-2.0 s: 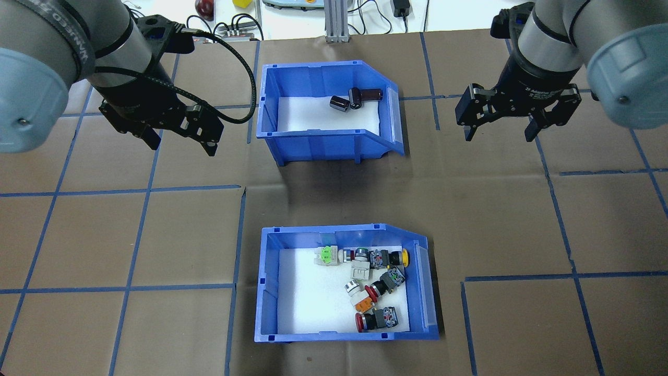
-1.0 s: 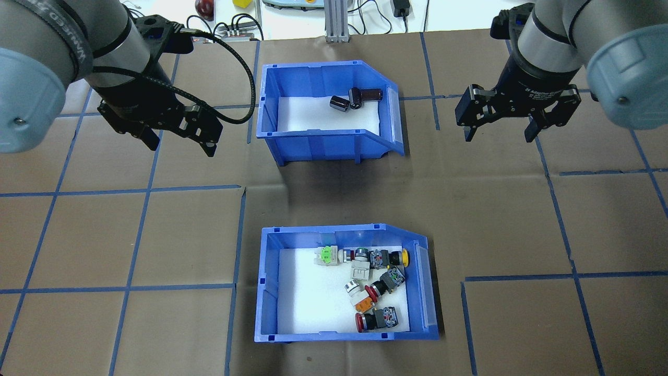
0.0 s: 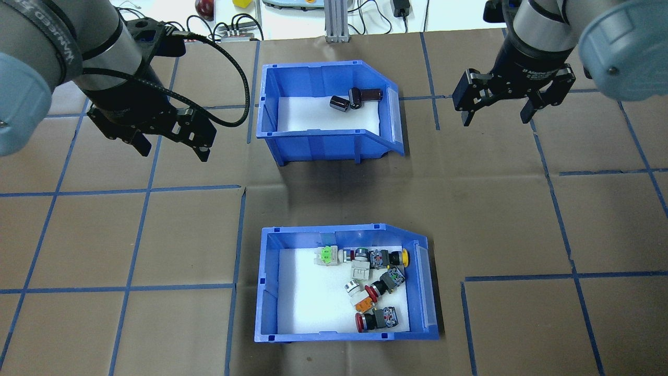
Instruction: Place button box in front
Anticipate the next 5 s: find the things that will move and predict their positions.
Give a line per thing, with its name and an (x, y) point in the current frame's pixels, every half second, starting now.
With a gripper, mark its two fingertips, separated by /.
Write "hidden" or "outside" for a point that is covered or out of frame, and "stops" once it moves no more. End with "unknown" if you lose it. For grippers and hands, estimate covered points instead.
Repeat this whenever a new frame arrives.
blue bin with push buttons: (345, 283) (345, 283) (345, 283) (345, 283) (345, 283) (345, 283) (345, 283) (345, 283) (345, 285) (346, 286) (345, 253)
blue bin with dark capacitors: (330, 113) (330, 113) (330, 113) (330, 113) (330, 113) (330, 113) (330, 113) (330, 113) (334, 105) (359, 79) (424, 53)
robot's left gripper: (151, 152)/(205, 157) (152, 153)/(208, 147) (162, 188)/(213, 159) (199, 259)/(234, 212) (265, 326)/(283, 272) (291, 363)/(302, 307) (308, 366)/(314, 312) (321, 354)/(325, 316) (335, 343)/(336, 334) (345, 346)/(345, 346) (347, 317)/(347, 317)
robot's right gripper: (467, 122)/(522, 120) (452, 94)/(503, 86) (418, 101)/(459, 81) (368, 126)/(390, 94) (328, 132)/(332, 97) (319, 135)/(317, 102) (321, 148)/(319, 119) (319, 142)/(319, 138) (317, 135)/(317, 133) (350, 100)/(350, 99) (416, 67)/(416, 66)

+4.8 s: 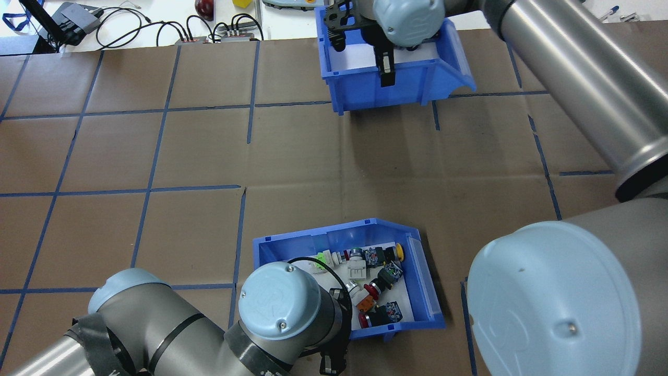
blue bin with push buttons: (348, 281) (342, 222) (344, 163) (357, 117) (359, 95) (351, 99) (347, 104) (345, 108) stops
blue bin with dark capacitors: (392, 57) (459, 48) (518, 50) (543, 81) (549, 109) (552, 115) (552, 117) (551, 121) (546, 136) (530, 168) (497, 193)
robot's left gripper: (347, 338)/(347, 338) (337, 279)/(337, 279) (334, 211)/(334, 211) (356, 151)/(356, 151) (355, 131)/(355, 131) (346, 134)/(346, 134) (343, 139)/(344, 137) (339, 149)/(345, 128) (330, 144)/(337, 118) (290, 131)/(304, 102) (194, 137)/(236, 108)
robot's right gripper: (386, 80)/(386, 79) (453, 57)/(453, 56) (525, 73)/(524, 72) (550, 107)/(549, 106) (555, 141)/(554, 139) (555, 148)/(555, 146) (556, 149)/(556, 147) (556, 153)/(555, 151) (553, 168)/(553, 166) (539, 207)/(538, 205) (501, 234)/(500, 231)

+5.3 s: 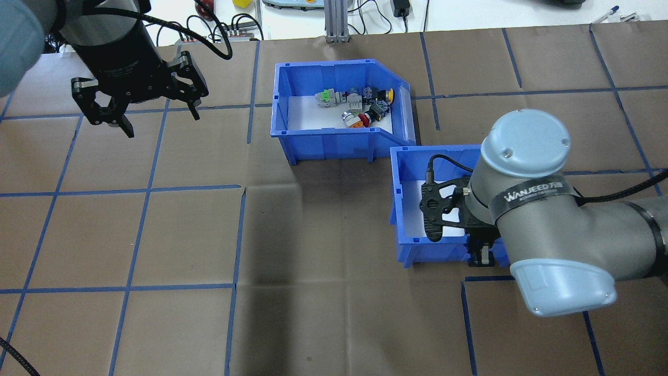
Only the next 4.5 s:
blue bin with dark capacitors: (473, 205) (419, 213) (389, 222) (381, 233) stops
robot's left gripper: (137, 132)/(196, 116) (121, 138)/(182, 145) (129, 175)/(188, 181) (129, 177)/(187, 184) (133, 173)/(190, 181) (136, 173)/(192, 181) (138, 171)/(193, 180) (139, 173)/(194, 181) (139, 173)/(194, 182) (139, 163)/(195, 172)
robot's right gripper: (470, 246)/(470, 243) (413, 259)/(413, 256) (380, 271)/(380, 264) (375, 294)/(373, 245) (379, 287)/(378, 236) (404, 252)/(409, 200) (446, 184)/(468, 141) (461, 125)/(507, 100) (460, 113)/(513, 105) (458, 119)/(511, 114)

